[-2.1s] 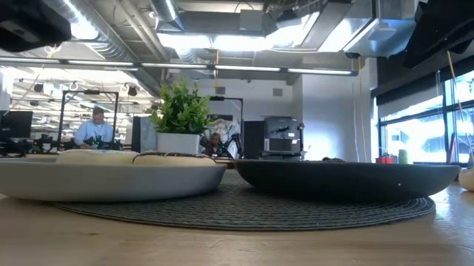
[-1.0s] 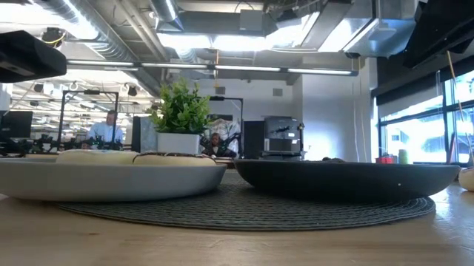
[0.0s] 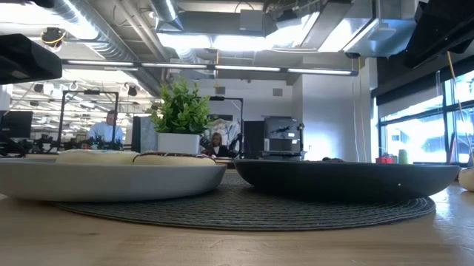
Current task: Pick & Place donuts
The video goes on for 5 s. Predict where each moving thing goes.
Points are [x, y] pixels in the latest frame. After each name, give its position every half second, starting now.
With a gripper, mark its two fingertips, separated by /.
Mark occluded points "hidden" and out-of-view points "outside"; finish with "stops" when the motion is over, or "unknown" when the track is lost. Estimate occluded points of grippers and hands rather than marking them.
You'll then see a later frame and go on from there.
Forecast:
green frosted donut: hidden hidden [63, 120] [66, 129] [70, 140] [76, 148] [76, 162] stops
robot's left gripper: outside outside [68, 104]/[67, 103] [86, 146]/[85, 146] [90, 146]/[88, 146] [94, 146]/[89, 146] [89, 144]/[76, 144] [126, 100]/[118, 95] [130, 100]/[123, 96] [134, 101]/[127, 97] [135, 100]/[129, 97]
robot's right gripper: [415, 57]/[412, 66] [417, 57]/[413, 66] [417, 58]/[413, 66] [418, 58]/[413, 66] [418, 58]/[413, 66] [430, 58]/[424, 67] [433, 42]/[428, 53] outside outside outside outside

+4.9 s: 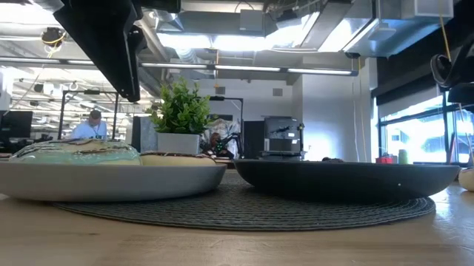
purple frosted donut: [471, 179] [471, 179] [473, 165] [394, 100] [315, 35] [281, 78] [248, 120] [148, 203] [115, 220] stops
robot's left gripper: [135, 100]/[129, 97] [135, 101]/[129, 97] [135, 101]/[126, 98] [122, 101]/[100, 98] [139, 6]/outside outside outside outside outside outside [193, 161]/[160, 162]
robot's right gripper: outside outside outside [441, 101]/[441, 101] [311, 54]/[311, 55] [231, 102]/[230, 103] [223, 176]/[222, 173] [205, 130]/[213, 138] outside outside outside

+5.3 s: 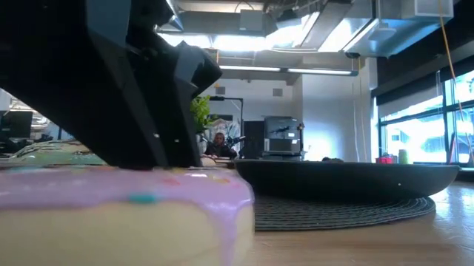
green frosted donut: [75, 162] [75, 162] [75, 162] [73, 164] [70, 167] stops
purple frosted donut: [110, 221] [92, 118] [106, 94] [117, 128] [114, 132] [110, 131] stops
robot's left gripper: [180, 182]/[143, 188] [143, 96]/[141, 95] [151, 79]/[151, 78] [142, 123]/[140, 122] [139, 125]/[131, 118] [153, 37]/[142, 21] outside [133, 12]/outside [131, 51]/[124, 41] [128, 51]/[122, 41] [132, 66]/[128, 58]
robot's right gripper: outside outside outside outside outside outside [409, 30]/[395, 45] [394, 29]/[375, 43] [409, 38]/[389, 50] [435, 25]/[408, 37] [439, 26]/[411, 36]

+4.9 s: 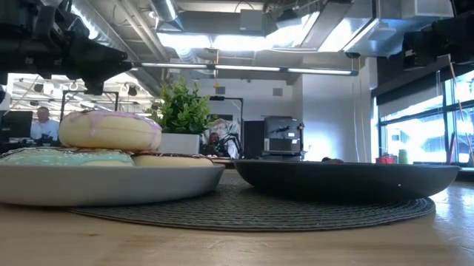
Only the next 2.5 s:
robot's right gripper: [439, 25]/[411, 35] [434, 27]/[407, 38] [422, 46]/[399, 55] stops

